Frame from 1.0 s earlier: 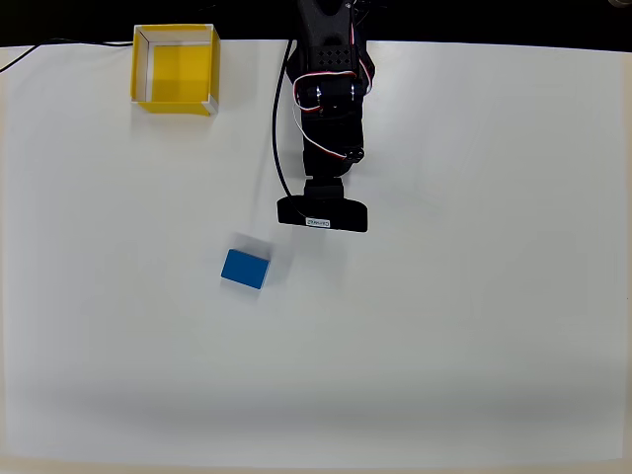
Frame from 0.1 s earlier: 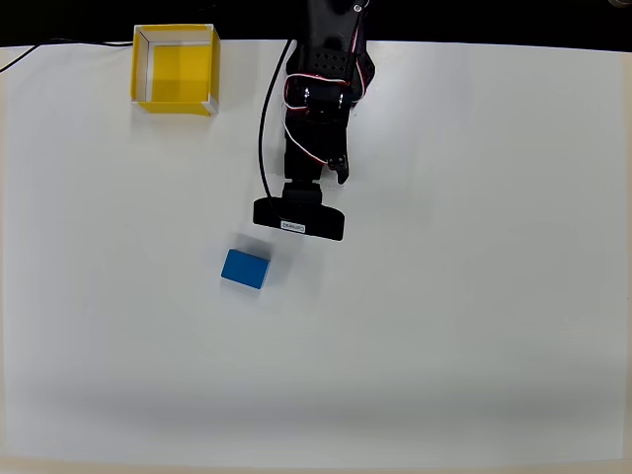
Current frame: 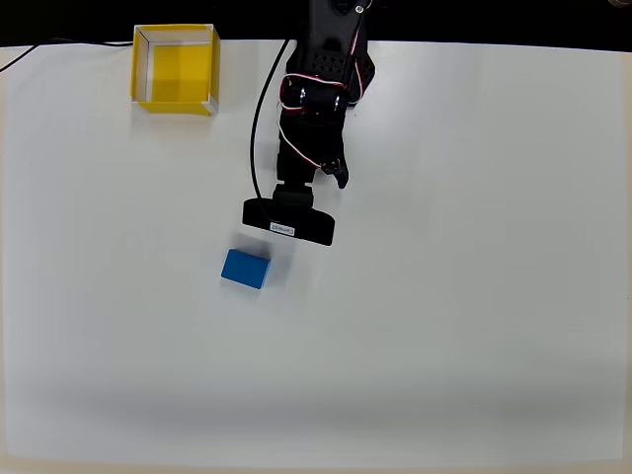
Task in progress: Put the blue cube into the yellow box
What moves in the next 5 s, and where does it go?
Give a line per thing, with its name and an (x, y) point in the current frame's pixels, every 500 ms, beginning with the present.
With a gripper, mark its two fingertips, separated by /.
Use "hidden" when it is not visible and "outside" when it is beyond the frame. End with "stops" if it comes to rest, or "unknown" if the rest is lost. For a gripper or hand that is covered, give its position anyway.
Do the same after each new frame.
blue cube: (246, 269) (246, 269) (246, 269) (246, 269) (246, 269) (246, 270) (245, 273) hidden hidden hidden (221, 271)
gripper: (299, 185)/(334, 190) (243, 222)/(297, 240) (230, 250)/(291, 247) (211, 256)/(266, 233) (200, 288)/(252, 261) (215, 295)/(264, 269) (225, 293)/(273, 272) (230, 285)/(272, 273) (231, 290)/(256, 287) (237, 301)/(263, 301) (182, 314)/(211, 324)

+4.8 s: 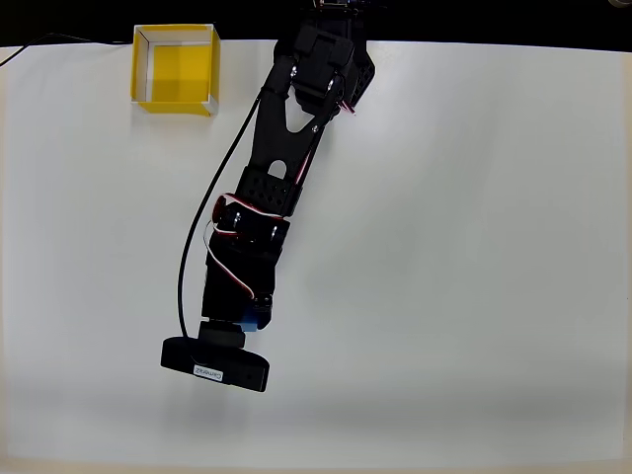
blue cube: (241, 309) (192, 214) (143, 118) (128, 63) (154, 66) (168, 69) (177, 76) (174, 81) stops
gripper: (224, 324)/(253, 328) (101, 239)/(124, 259) (75, 83)/(82, 111) (114, 54)/(116, 81) (139, 59)/(139, 85) (156, 59)/(156, 85) (170, 58)/(168, 94) (169, 48)/(172, 84) (149, 80)/(160, 116) (236, 206)/(261, 218) (308, 199)/(308, 199)

